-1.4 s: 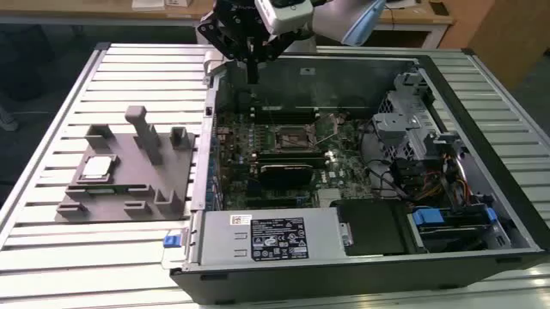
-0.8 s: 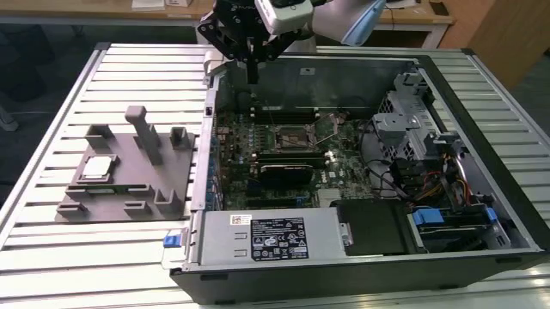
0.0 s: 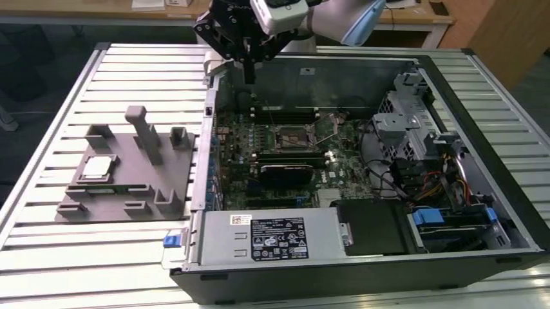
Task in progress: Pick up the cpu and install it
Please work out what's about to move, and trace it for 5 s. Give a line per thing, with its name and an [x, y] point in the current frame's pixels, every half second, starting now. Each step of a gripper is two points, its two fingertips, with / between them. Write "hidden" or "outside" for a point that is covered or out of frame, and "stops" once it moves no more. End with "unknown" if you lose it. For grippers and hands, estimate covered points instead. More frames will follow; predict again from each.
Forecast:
gripper: [251, 81]/[250, 81] [248, 81]/[248, 81] [245, 81]/[245, 81] [242, 81]/[242, 81] [239, 81]/[238, 80] [235, 81]/[234, 80] [230, 81]/[230, 80] [226, 81]/[226, 80] [222, 81]/[222, 81] [218, 81]/[218, 80] [214, 81]/[214, 80]

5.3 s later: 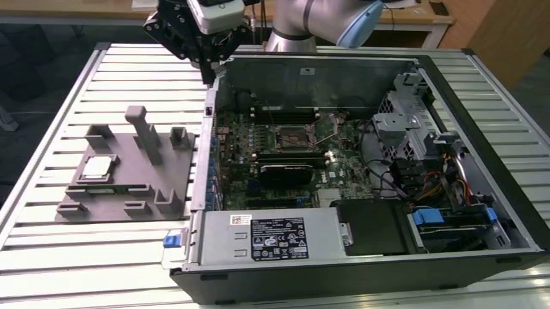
gripper: [211, 80]/[211, 80] [207, 81]/[207, 80] [203, 81]/[203, 81] [200, 81]/[199, 81] [196, 80]/[195, 80] [192, 80]/[191, 80] [187, 81]/[186, 80] [182, 80]/[181, 80] [176, 80]/[176, 80] [171, 80]/[171, 80] [166, 81]/[165, 80]

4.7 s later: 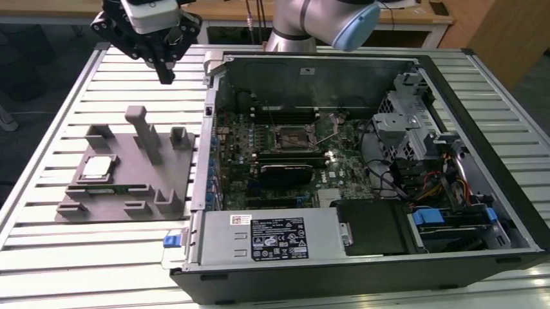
gripper: [169, 80]/[169, 80] [163, 81]/[163, 81] [158, 81]/[157, 81] [152, 81]/[152, 81] [147, 81]/[147, 81] [141, 81]/[140, 81] [135, 84]/[134, 84] [132, 88]/[131, 88] [128, 90]/[128, 90] [124, 93]/[124, 93] [122, 95]/[121, 95]

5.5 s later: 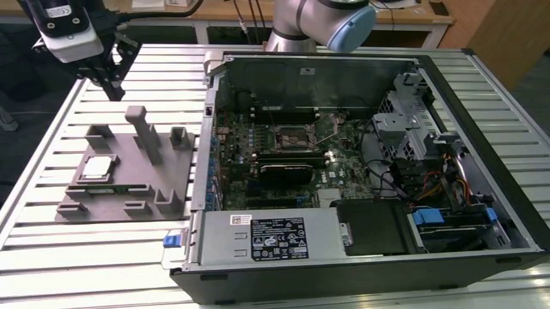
gripper: [119, 97]/[119, 97] [117, 99]/[117, 99] [115, 100]/[115, 100] [113, 102]/[113, 102] [109, 106]/[109, 106] [104, 109]/[104, 109] [101, 113]/[101, 113] [98, 115]/[98, 115] stops

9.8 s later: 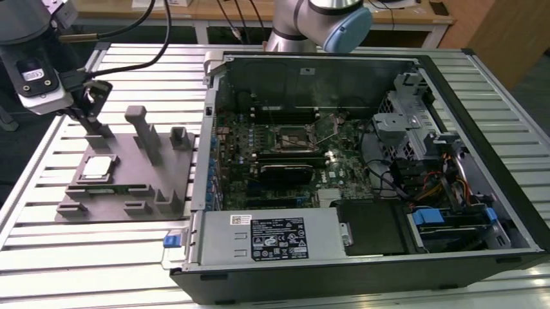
gripper: [96, 128]/[96, 128] [96, 130]/[96, 130] [96, 131]/[96, 131] [97, 133]/[96, 133] [97, 136]/[97, 136] [97, 138]/[96, 138] [96, 139]/[96, 139] [95, 141]/[95, 141] stops

